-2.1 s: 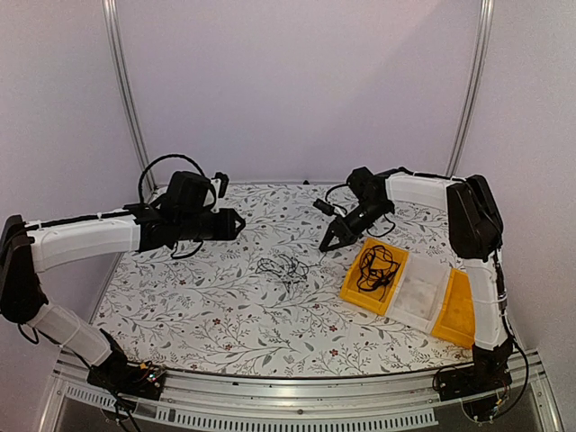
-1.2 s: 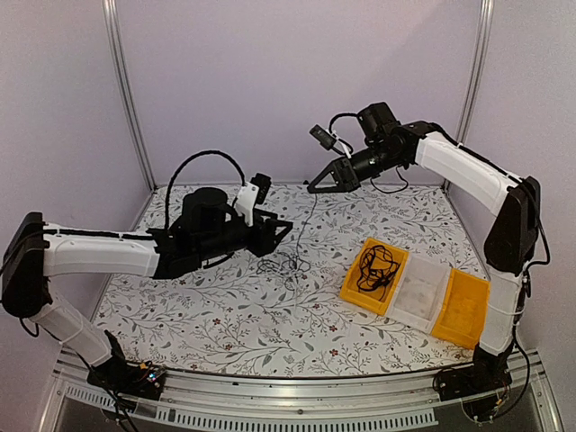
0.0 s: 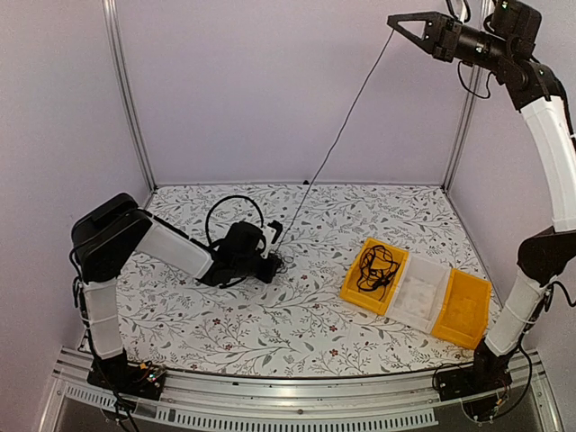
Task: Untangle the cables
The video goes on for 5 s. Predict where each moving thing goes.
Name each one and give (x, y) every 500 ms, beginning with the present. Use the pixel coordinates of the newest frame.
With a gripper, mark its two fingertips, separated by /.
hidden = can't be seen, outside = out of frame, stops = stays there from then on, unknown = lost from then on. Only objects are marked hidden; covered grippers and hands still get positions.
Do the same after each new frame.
long thin black cable: (312, 182) (339, 156) (356, 157) (358, 146) (356, 156) (353, 195) (317, 243) (294, 250) (292, 250) (294, 242) (306, 165)
short thin black cable: (274, 264) (248, 264) (238, 264) (229, 263) (222, 263) (222, 264) (221, 267) (220, 268) (224, 268) stops
thin white cable: (275, 274) (250, 272) (239, 271) (230, 270) (223, 270) (222, 271) (220, 273) (220, 273) (224, 273) (225, 272) (230, 269)
robot's left gripper: (274, 260)/(279, 262) (236, 257)/(242, 260) (223, 256)/(233, 259) (214, 259)/(225, 261) (203, 264)/(216, 262) (204, 262)/(216, 260) (202, 268)/(214, 268) (206, 270)/(218, 269) (215, 271)/(227, 270) (217, 273)/(229, 272) (224, 273)/(234, 272)
robot's right gripper: (390, 22)/(390, 22) outside outside outside outside (521, 23)/(521, 23) (393, 128)/(393, 128) (302, 210)/(304, 197) (288, 245)/(292, 231) (273, 226)/(273, 226) (309, 78)/(309, 78)

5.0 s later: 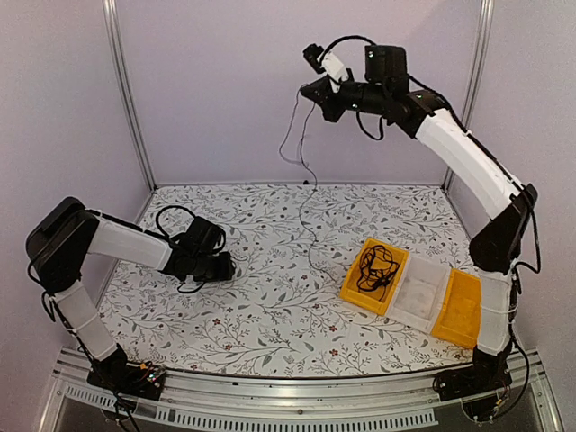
long thin black cable: (304, 167) (329, 133) (356, 139) (397, 123) (443, 142) (438, 184) (433, 227) (430, 264) (437, 282) (424, 274) (415, 274)
robot's left gripper: (224, 273)/(234, 272) (225, 270)/(238, 270) (222, 236)/(241, 233) (234, 230)/(251, 228) (246, 221)/(262, 219) (248, 225)/(264, 224) (249, 229)/(265, 228) (249, 229)/(265, 229) (247, 234)/(263, 234) (246, 239)/(262, 238) (244, 240)/(260, 239)
robot's right gripper: (302, 92)/(303, 92) (341, 52)/(341, 52) (361, 59)/(361, 59) (413, 19)/(413, 18) (444, 33)/(444, 33) (450, 94)/(451, 94) (451, 153)/(451, 153) (445, 199)/(445, 199) (437, 223)/(437, 223) (421, 207)/(421, 206) (409, 209)/(409, 209)

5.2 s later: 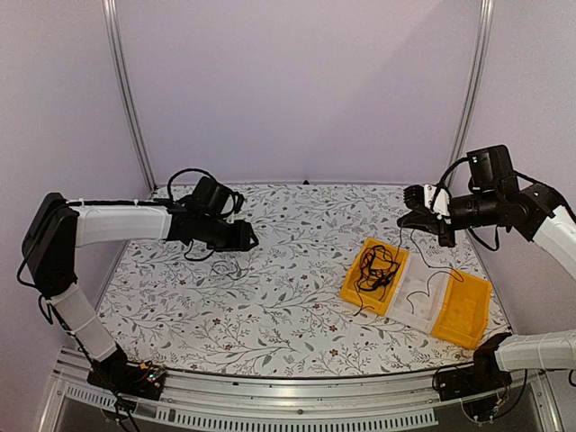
long thin black cable: (410, 274) (418, 278) (427, 281) (433, 286) (431, 293) (430, 299) (430, 298) (429, 299) (428, 301) (425, 294) (419, 285)
robot's left gripper: (240, 243)/(257, 242) (233, 242)/(250, 240) (235, 242)/(252, 240) (236, 241)/(252, 240) (232, 250)/(248, 249) (231, 252)/(247, 250) (234, 250)/(250, 249) (237, 250)/(252, 248) (239, 252)/(254, 250) (239, 251)/(255, 249) (242, 258)/(257, 255)
robot's right gripper: (399, 224)/(399, 223) (420, 226)/(420, 226) (437, 204)/(437, 204) (431, 242)/(431, 242) (411, 280)/(411, 279) (411, 287)/(411, 287) (417, 283)/(416, 276) (439, 272)/(436, 263) (464, 306)/(459, 298) (463, 319)/(456, 310) (449, 260)/(449, 260)

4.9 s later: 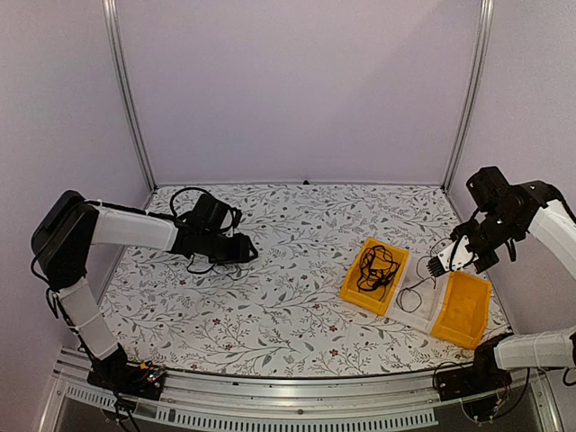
long thin black cable: (420, 284) (413, 292) (414, 297) stops
short thin black cable: (227, 269) (227, 269) (227, 269) (227, 269) (227, 269) (227, 269) (227, 269) (227, 269) (234, 249) (244, 217) (257, 165)
robot's left gripper: (241, 257)/(256, 254) (241, 257)/(256, 255) (235, 252)/(250, 250) (216, 238)/(232, 235) (204, 259)/(217, 255) (206, 259)/(221, 254) (211, 268)/(225, 263) (217, 276)/(229, 272) (217, 276)/(231, 272) (224, 274)/(233, 272) (227, 272)/(235, 270)
robot's right gripper: (452, 265)/(452, 265) (426, 282)/(425, 282) (411, 297)/(411, 296) (432, 288)/(427, 276) (387, 226)/(386, 215) (276, 237)/(279, 227) (259, 271)/(266, 268) (245, 280)/(251, 280) (248, 273)/(249, 273) (254, 206)/(254, 206) (279, 120)/(279, 120)

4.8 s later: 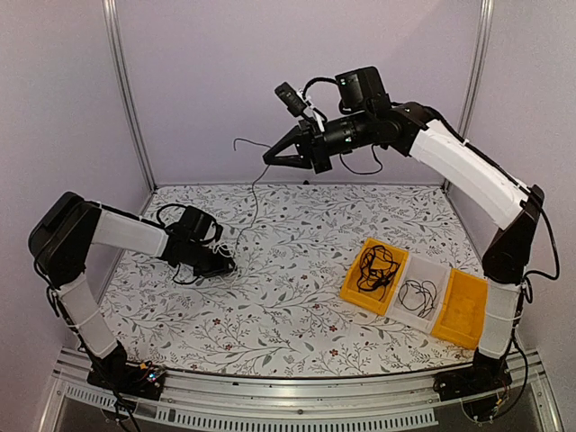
short thin black cable: (251, 198) (265, 115) (329, 154) (379, 197) (403, 223) (427, 249) (421, 280) (417, 294) stops
thin white cable: (224, 261) (221, 264) (214, 265) (214, 274) (214, 274) (214, 274) (214, 274) (214, 274) (214, 274) (216, 274) (223, 273)
robot's left gripper: (227, 271)/(235, 269) (219, 273)/(231, 271) (205, 270)/(219, 269) (206, 281)/(220, 282) (203, 282)/(217, 285) (203, 282)/(217, 285) (203, 283)/(218, 285) (202, 285)/(216, 287) (205, 273)/(219, 274) (208, 258)/(220, 258) (238, 247)/(250, 252)
robot's right gripper: (267, 160)/(267, 160) (308, 80)/(308, 80) (345, 136)/(345, 136) (399, 169)/(399, 168) (425, 217)/(425, 217) (448, 230)/(448, 229) (449, 255)/(449, 254) (433, 284)/(433, 283) (422, 295)/(424, 290) (408, 231)/(412, 219) (355, 221)/(358, 211)

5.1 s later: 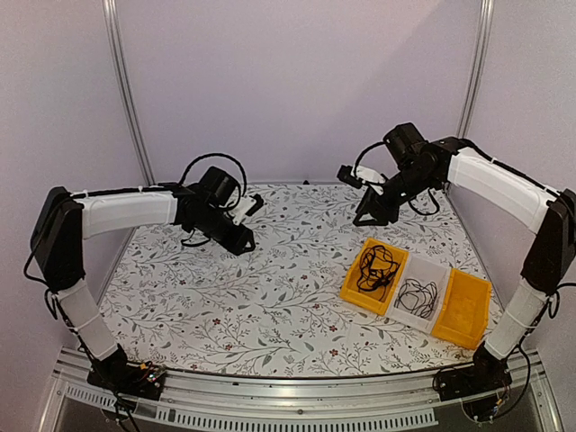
thin white cable: (225, 273) (225, 273) (225, 273) (227, 269) (231, 259) (246, 216) (290, 139) (344, 114) (410, 179) (433, 194) (468, 217)
robot's left gripper: (242, 242)/(253, 249) (216, 258)/(229, 261) (212, 243)/(225, 241) (202, 242)/(217, 240) (231, 251)/(243, 255) (246, 260)/(250, 261) (246, 269)/(247, 270) (234, 266)/(242, 268) (228, 237)/(239, 240) (234, 234)/(246, 236) (241, 223)/(252, 225)
robot's right gripper: (355, 224)/(358, 214) (309, 240)/(313, 229) (246, 274)/(253, 262) (248, 271)/(249, 271) (241, 221)/(241, 221) (248, 179)/(248, 179) (338, 1)/(338, 1) (386, 28)/(386, 27) (424, 113)/(424, 113) (465, 120)/(465, 120) (503, 139)/(503, 138)

